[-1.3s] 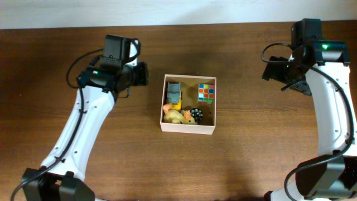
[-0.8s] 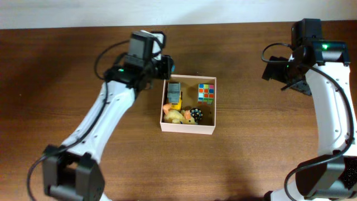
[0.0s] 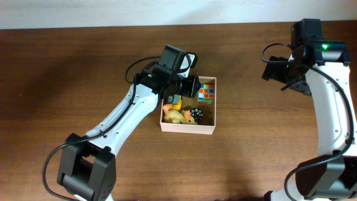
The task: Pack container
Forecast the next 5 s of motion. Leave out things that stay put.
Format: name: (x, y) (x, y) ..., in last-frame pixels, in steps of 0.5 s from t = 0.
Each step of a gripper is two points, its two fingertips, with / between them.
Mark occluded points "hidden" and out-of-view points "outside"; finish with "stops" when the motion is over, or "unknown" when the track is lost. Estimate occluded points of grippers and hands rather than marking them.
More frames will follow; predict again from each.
robot's left gripper: (188, 83)/(199, 86) (182, 83)/(205, 88) (151, 63)/(178, 64) (85, 68)/(116, 61) (71, 72)/(103, 64) (71, 72)/(103, 64) (71, 72)/(103, 64) (72, 80)/(103, 73) (67, 71)/(100, 61) (81, 112)/(110, 105) (95, 128)/(122, 125)

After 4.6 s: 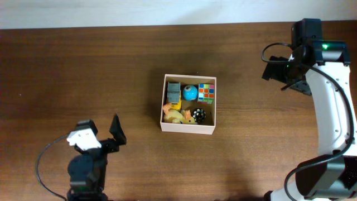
robot's left gripper: (87, 121)/(115, 115) (96, 130)/(124, 128) stops
robot's right gripper: (268, 77)/(297, 87) (268, 77)/(297, 87) (268, 77)/(297, 87) (268, 77)/(297, 87) (268, 77)/(297, 87) (293, 72)/(327, 88) (292, 95)/(323, 108) (271, 109)/(298, 115) (255, 119)/(280, 122) (252, 122)/(278, 123) (252, 122)/(278, 123)

